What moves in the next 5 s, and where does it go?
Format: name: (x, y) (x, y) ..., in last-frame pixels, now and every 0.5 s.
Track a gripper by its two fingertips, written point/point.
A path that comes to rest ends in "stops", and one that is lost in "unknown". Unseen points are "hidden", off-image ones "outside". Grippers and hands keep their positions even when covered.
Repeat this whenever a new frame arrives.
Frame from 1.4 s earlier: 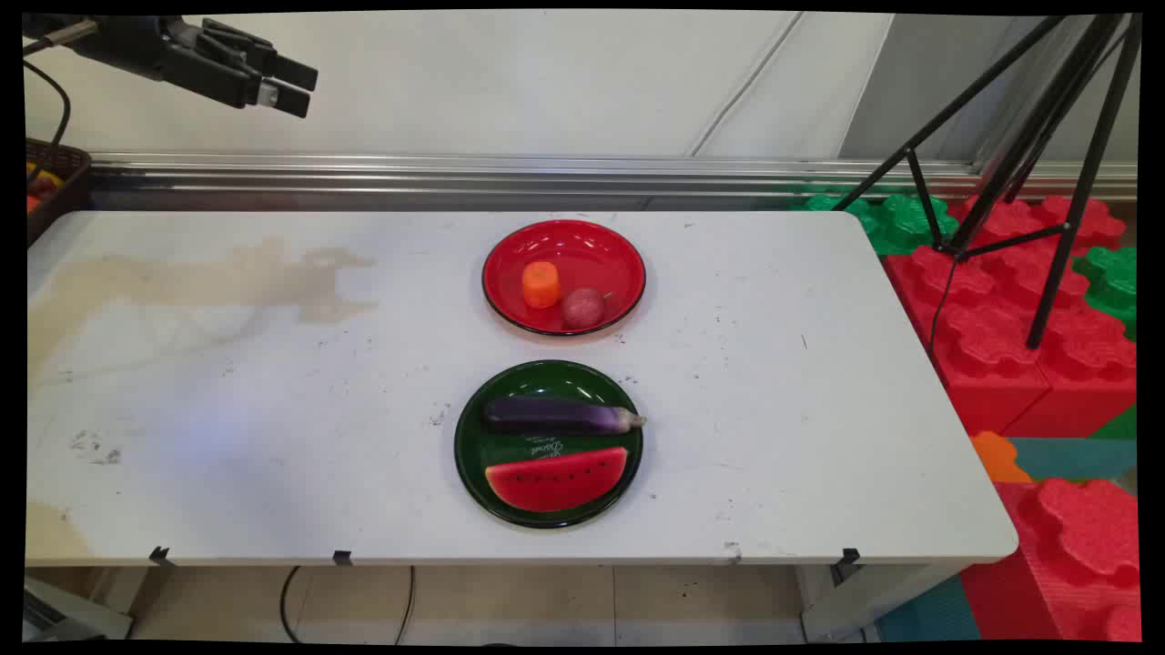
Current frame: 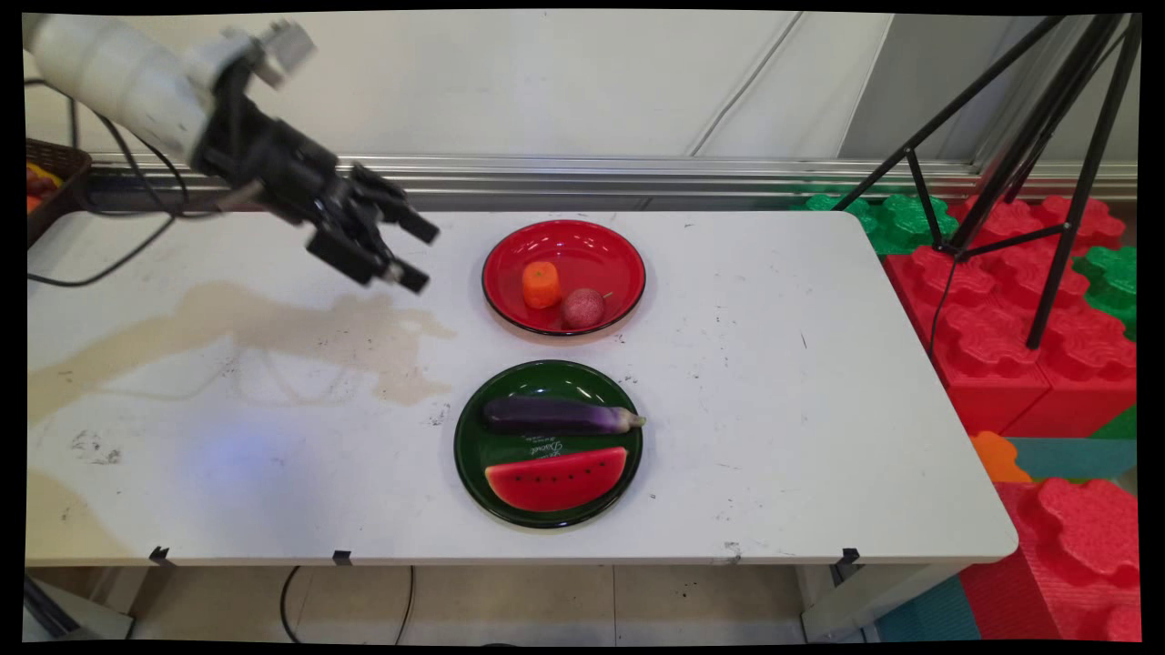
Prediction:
purple eggplant: (561, 415) (561, 415) (561, 415) (561, 415) (561, 415) (562, 416) (568, 413) (566, 395) (529, 377) (477, 362) (424, 346)
black robot gripper: (424, 284)/(435, 235) (452, 348)/(463, 293) (471, 396)/(483, 339) (489, 423)/(497, 366) (499, 434)/(508, 381) (512, 429)/(520, 390) (522, 424)/(528, 390) (518, 407)/(523, 374) (481, 390)/(487, 358) (430, 375)/(437, 345) (378, 360)/(387, 331)

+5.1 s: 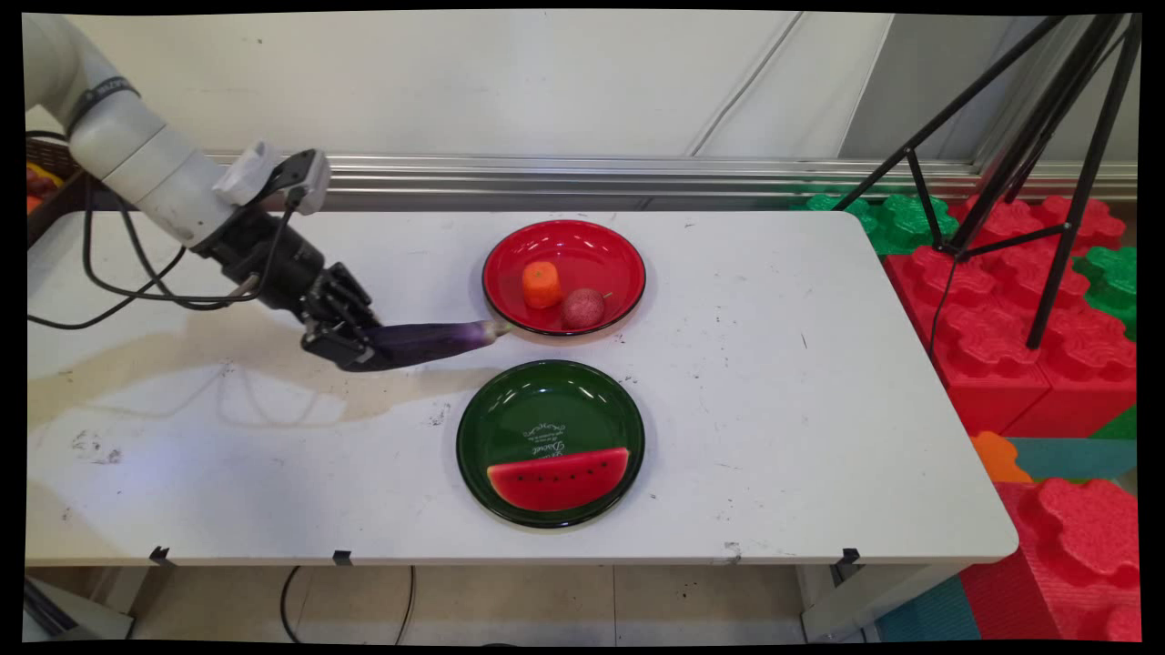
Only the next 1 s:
purple eggplant: (417, 344) (398, 352) (389, 371)
black robot gripper: (371, 358)/(380, 329) (355, 365)/(363, 336) (351, 377)/(359, 348)

